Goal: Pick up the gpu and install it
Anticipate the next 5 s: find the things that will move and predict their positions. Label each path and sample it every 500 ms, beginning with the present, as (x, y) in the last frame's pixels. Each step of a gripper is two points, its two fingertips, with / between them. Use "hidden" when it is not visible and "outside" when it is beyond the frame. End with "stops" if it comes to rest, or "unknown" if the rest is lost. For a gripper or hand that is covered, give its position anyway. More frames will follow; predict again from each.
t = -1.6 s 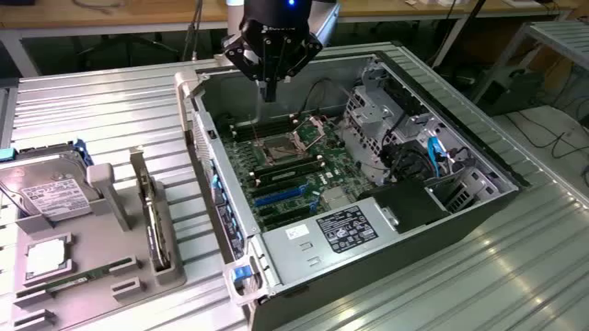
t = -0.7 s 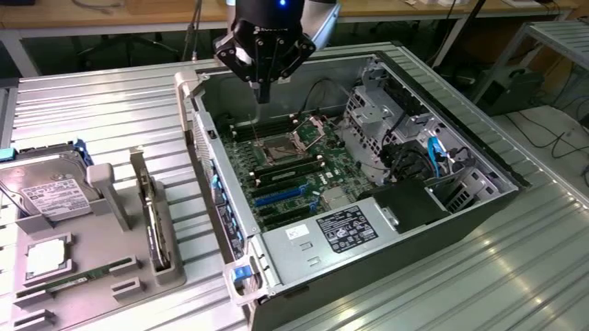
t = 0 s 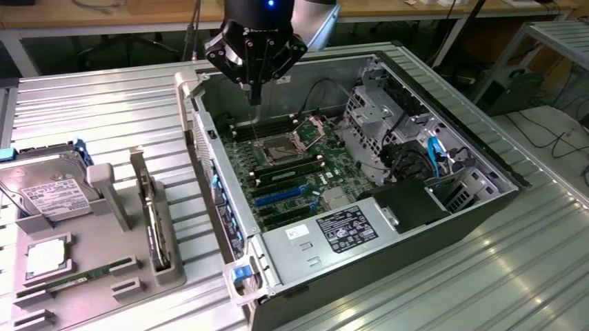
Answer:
gripper: (255, 98)/(254, 98) (250, 99)/(250, 99) (245, 100)/(245, 100) (235, 102)/(234, 103) (226, 104)/(226, 104) (217, 106)/(217, 106) (209, 107)/(209, 107) (203, 108)/(202, 108) (197, 109)/(196, 109) (191, 110)/(191, 110) (183, 112)/(183, 112)

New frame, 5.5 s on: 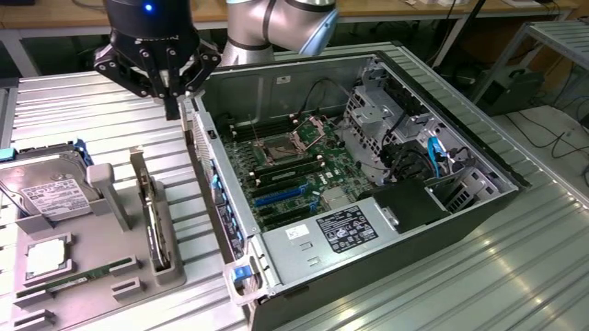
gripper: (174, 113)/(173, 114) (162, 116)/(161, 116) (150, 118)/(149, 118) (138, 121)/(137, 121) (116, 125)/(115, 125) (107, 127)/(106, 127) (107, 127)/(106, 127) (107, 127)/(106, 127) (114, 126)/(100, 128) (127, 123)/(84, 129) (133, 120)/(75, 128)

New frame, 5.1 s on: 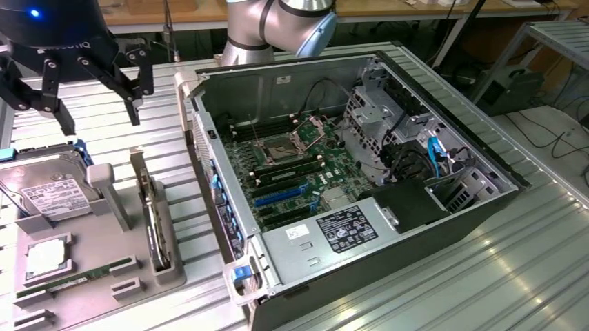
gripper: (133, 120)/(75, 129) (133, 121)/(75, 131) (135, 131)/(76, 142) (138, 144)/(76, 157) (140, 154)/(77, 167) (141, 160)/(77, 174) (146, 161)/(83, 175) (149, 167)/(88, 181) (152, 174)/(94, 188) (158, 178)/(102, 192) (161, 177)/(108, 190)

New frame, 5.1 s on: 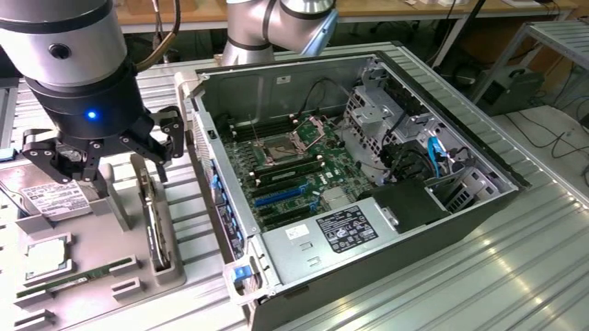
gripper: (161, 176)/(108, 190) (161, 173)/(110, 186) (161, 171)/(111, 183) (161, 170)/(113, 181) (161, 171)/(114, 183) (163, 177)/(115, 190) (165, 183)/(117, 196) (166, 187)/(119, 199) (167, 191)/(121, 203) (168, 194)/(123, 207) (169, 198)/(124, 211)

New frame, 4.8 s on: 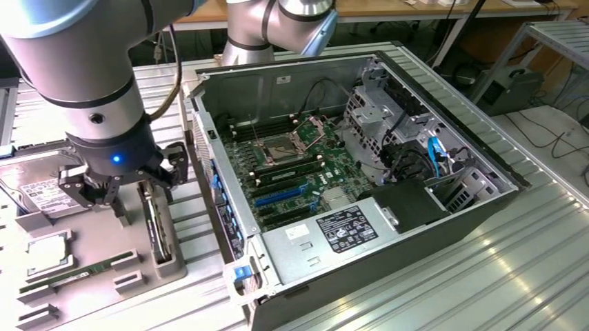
gripper: (168, 196)/(124, 209) (170, 201)/(125, 213) (171, 206)/(128, 218) (172, 209)/(130, 222) (173, 212)/(132, 224) (173, 213)/(132, 225) (173, 213)/(132, 225) (167, 216)/(139, 224) (168, 216)/(140, 224) (167, 216)/(141, 224) (163, 218)/(146, 223)

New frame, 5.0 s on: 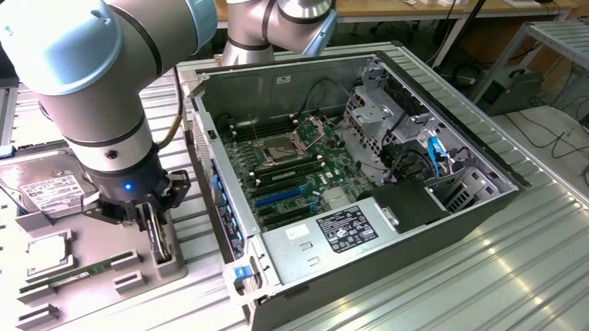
graphics card: (151, 209) (151, 209) (151, 209) (151, 209) (151, 208) (149, 207) (148, 204) (145, 200) (142, 196) (140, 190) (136, 184)
gripper: (163, 218)/(146, 223) (163, 218)/(146, 223) (161, 219)/(148, 223) (161, 219)/(149, 223) (161, 219)/(149, 223) (160, 218)/(148, 221) (159, 214)/(146, 218) (157, 210)/(144, 213) (155, 204)/(142, 208) (154, 199)/(140, 203) (151, 193)/(137, 197)

